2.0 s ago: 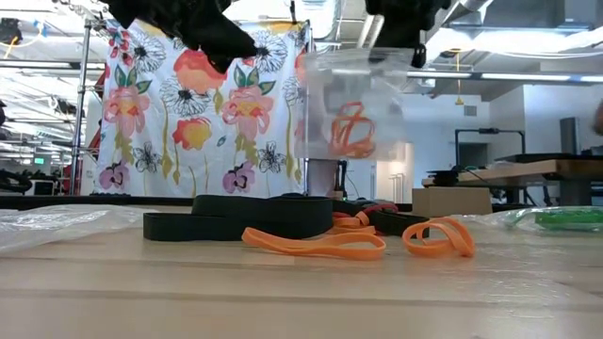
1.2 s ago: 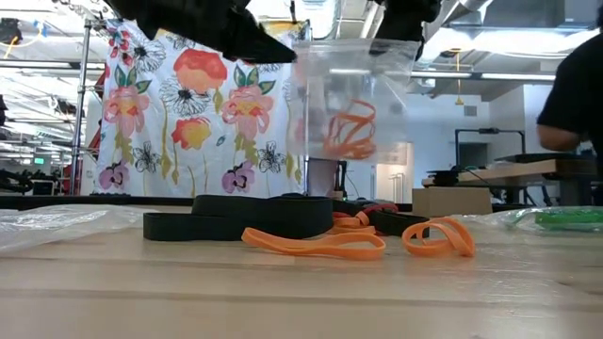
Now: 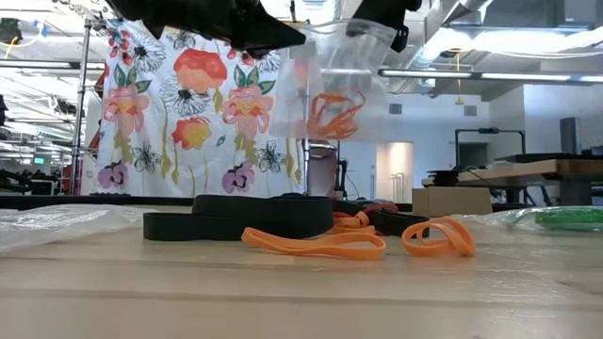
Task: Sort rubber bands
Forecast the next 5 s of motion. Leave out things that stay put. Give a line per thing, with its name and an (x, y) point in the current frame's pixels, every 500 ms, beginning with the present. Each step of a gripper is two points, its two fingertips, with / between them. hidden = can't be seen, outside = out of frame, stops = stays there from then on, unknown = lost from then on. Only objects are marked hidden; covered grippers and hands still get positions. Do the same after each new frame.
clear zip bag: (332, 82) (332, 91) (325, 90) (318, 88) (321, 95) (360, 135) (371, 137) (378, 140) (375, 136) (369, 133) (365, 132)
orange rubber band: (334, 117) (327, 127) (318, 123) (309, 120) (313, 124) (371, 160) (380, 165) (385, 168) hidden hidden hidden
robot's left gripper: (305, 40)/(305, 40) (306, 43)/(306, 43) (309, 29)/(309, 29) (307, 35)/(306, 32) (297, 48)/(301, 45) (297, 87)/(299, 77) (340, 151)/(337, 137) (403, 154)/(390, 129) (462, 263)/(464, 253) (413, 248)/(412, 248) (390, 8)/(390, 8)
robot's right gripper: (349, 32)/(349, 34) (366, 57)/(375, 75) (373, 64)/(374, 65) (346, 43)/(346, 43) (373, 75)/(373, 75) (397, 98)/(397, 98) (411, 105)/(411, 105) (416, 111)/(416, 111) (411, 104)/(411, 104) (400, 82)/(400, 82) (407, 85)/(407, 85)

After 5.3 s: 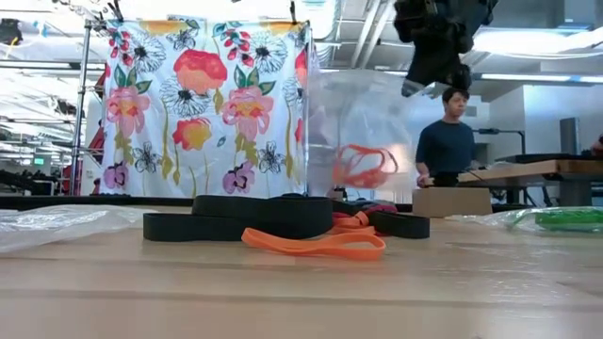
clear zip bag: (363, 132) (315, 109) (327, 116) (327, 116) (327, 117) (346, 95) (363, 89) (366, 88) (367, 86) (361, 86) (346, 89)
orange rubber band: (365, 167) (318, 151) (337, 154) (335, 156) (333, 158) (348, 136) (364, 128) (366, 126) (365, 125) (364, 124) (350, 131)
orange rubber band: hidden (351, 29) (336, 57) (333, 105) (329, 154) (344, 133) (360, 126) (362, 124) (361, 124) (360, 123) (346, 129)
orange rubber band: (315, 245) (315, 245) (315, 245) (315, 245) (315, 245) (315, 245) (315, 245) (315, 245) (308, 231) (345, 30) (340, 22)
wide black rubber band: (262, 213) (262, 213) (262, 213) (262, 213) (262, 213) (262, 213) (262, 213) (262, 215) (256, 216) (246, 211) (246, 211)
robot's left gripper: outside (354, 34)/(354, 34) (340, 59)/(340, 59) (339, 60)/(340, 58) (321, 15)/(323, 11) (276, 60)/(271, 52) (324, 161)/(301, 149) (363, 240)/(355, 243) (341, 248)/(341, 248) (393, 1)/(393, 1) outside
robot's right gripper: (404, 93)/(404, 93) (375, 76)/(375, 76) (372, 69)/(372, 69) (371, 70)/(371, 70) (378, 79)/(378, 79) (405, 48)/(405, 48) (406, 52)/(406, 52) (410, 48)/(410, 48) (412, 45)/(412, 45) (412, 45)/(412, 45) (392, 48)/(392, 48)

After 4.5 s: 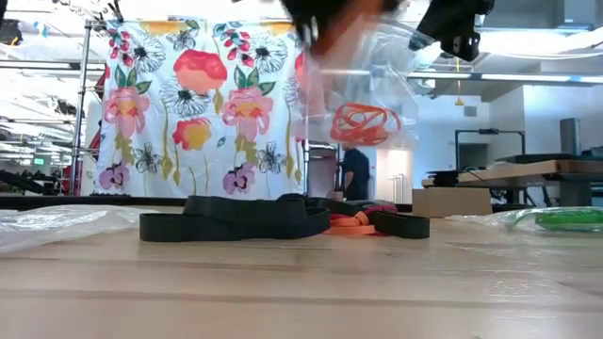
clear zip bag: (361, 86) (346, 89) (330, 92) (308, 77) (330, 89) (327, 103) (366, 86) (382, 78) (379, 85) (373, 99) (319, 81)
orange rubber band: (364, 124) (350, 131) (335, 137) (312, 124) (339, 134) (333, 148) (371, 127) (386, 120) (384, 129) (383, 144) (327, 124)
orange rubber band: (360, 123) (346, 129) (332, 135) (308, 121) (334, 133) (327, 144) (366, 125) (381, 118) (380, 128) (378, 142) (322, 121)
orange rubber band: (345, 30) (340, 22) (335, 14) (332, 13) (334, 39) (326, 133) (364, 118) (380, 114) (379, 125) (377, 139) (318, 116)
wide black rubber band: (230, 227) (230, 227) (230, 227) (230, 227) (230, 227) (230, 227) (230, 227) (230, 227) (234, 228) (242, 229) (242, 229)
robot's left gripper: (393, 1)/(393, 1) outside outside outside (349, 25)/(351, 22) outside (336, 75)/(336, 63) (368, 242)/(373, 246) (340, 256)/(340, 256) outside outside
robot's right gripper: (412, 45)/(412, 45) (392, 48)/(392, 48) (389, 48)/(389, 48) (374, 34)/(374, 34) (377, 36)/(377, 36) (385, 57)/(385, 57) (428, 27)/(428, 27) (428, 39)/(428, 39) (429, 37)/(429, 37) (427, 58)/(427, 58) (382, 45)/(382, 45)

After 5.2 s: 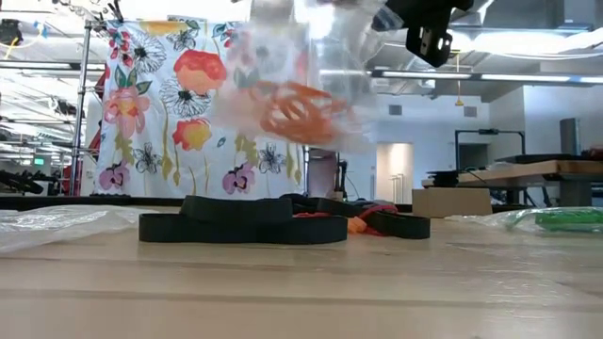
clear zip bag: (298, 73) (301, 73) (332, 81) (343, 92) (397, 135) (452, 179) (464, 218) (464, 218) (464, 218) (464, 217) (461, 212)
orange rubber band: (304, 116) (301, 116) (343, 123) (349, 133) (373, 164) (396, 194) (399, 202) (399, 202) (399, 202) (397, 200) (392, 199)
orange rubber band: (300, 113) (298, 115) (339, 122) (346, 133) (368, 163) (391, 192) (394, 200) (394, 200) (394, 200) (393, 199) (387, 197)
orange rubber band: (295, 106) (294, 111) (338, 117) (346, 128) (368, 158) (389, 188) (392, 197) (392, 197) (392, 197) (391, 196) (385, 195)
orange rubber band: hidden hidden (321, 17) (327, 44) (353, 110) (379, 175) (383, 193) (383, 193) (383, 193) (382, 192) (377, 192)
robot's left gripper: outside outside (346, 13)/(346, 13) (338, 33)/(340, 28) (345, 3)/outside outside outside outside outside outside outside
robot's right gripper: (376, 23)/(376, 23) (366, 29)/(366, 29) (365, 18)/(365, 18) (368, 19)/(368, 19) (368, 28)/(368, 30) (368, 27)/(368, 31) (368, 27)/(369, 30) (428, 0)/(428, 2) (546, 35)/(538, 50) outside/(549, 177) (588, 261)/(551, 231)

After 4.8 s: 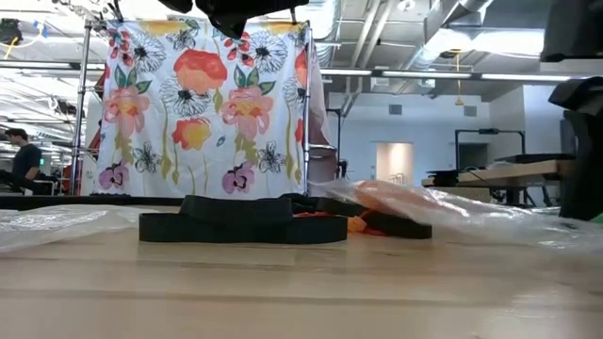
clear zip bag: (463, 214) (458, 209) (436, 171) (415, 134) (349, 105) (284, 76) (286, 74) (305, 78) (323, 83) (307, 77) (311, 74)
orange rubber band: (396, 199) (386, 200) (386, 194) (386, 188) (339, 146) (292, 104) (297, 104) (316, 113) (334, 122) (317, 124) (320, 122)
orange rubber band: (391, 197) (382, 198) (382, 193) (382, 187) (334, 145) (287, 102) (292, 102) (310, 113) (328, 123) (312, 124) (315, 122)
orange rubber band: (389, 195) (380, 196) (379, 190) (379, 184) (333, 138) (287, 92) (292, 93) (309, 105) (327, 117) (310, 119) (314, 117)
orange rubber band: (381, 191) (372, 193) (373, 179) (374, 166) (323, 117) (271, 68) (277, 75) (296, 95) (316, 116) (297, 116) (301, 114)
robot's left gripper: outside (305, 1)/outside (304, 3)/outside outside outside outside outside (301, 2)/outside (293, 24)/(294, 7) (289, 16)/(289, 16) (288, 18)/(288, 18)
robot's right gripper: outside/(564, 228) (553, 219)/(529, 197) (511, 205)/(502, 190) (446, 96)/(446, 96) outside outside outside outside outside (310, 4)/(315, 21) (359, 31)/(370, 53)

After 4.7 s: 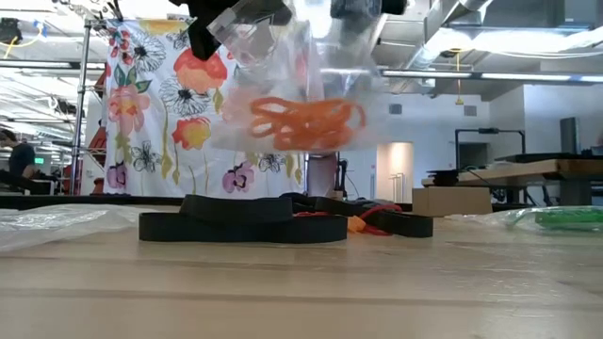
clear zip bag: (301, 75) (318, 73) (335, 70) (352, 68) (388, 109) (396, 120) (400, 127) stops
orange rubber band: (310, 124) (326, 120) (343, 116) (359, 111) (389, 152) (391, 157) (404, 165) stops
orange rubber band: (305, 124) (322, 120) (339, 116) (356, 111) (385, 151) (387, 156) (400, 165) stops
orange rubber band: (303, 120) (321, 116) (339, 111) (356, 107) (385, 148) (387, 153) (400, 162) stops
orange rubber band: (289, 117) (308, 112) (328, 107) (347, 103) (377, 144) (380, 151) (393, 159) stops
orange rubber band: (353, 224) (353, 224) (353, 224) (353, 224) (353, 224) (353, 224) (353, 224) hidden (399, 121) (368, 13) (362, 34)
wide black rubber band: (381, 219) (381, 219) (381, 219) (381, 219) (381, 219) (381, 219) (381, 219) (391, 220) (410, 217) (417, 223) (417, 223)
red rubber band: (364, 218) (364, 218) (364, 218) (364, 218) (364, 218) (364, 218) (364, 218) (369, 219) (368, 195) (365, 111) (367, 165)
red rubber band: (377, 215) (377, 215) (377, 215) (377, 215) (377, 215) (377, 215) (377, 215) (383, 218) (388, 217) (394, 222) (396, 221)
robot's left gripper: (288, 18)/(288, 18) (289, 18)/(289, 18) outside outside (263, 81)/(267, 69) (374, 187)/(381, 190) (365, 202)/(366, 210) (354, 231)/(354, 238) (415, 77)/(415, 77) outside outside
robot's right gripper: (338, 20)/(347, 44) (368, 38)/(375, 51) (346, 34)/(346, 34) (397, 25)/(397, 25) (430, 82)/(430, 82) (426, 93)/(426, 93) (434, 99)/(434, 99) stops

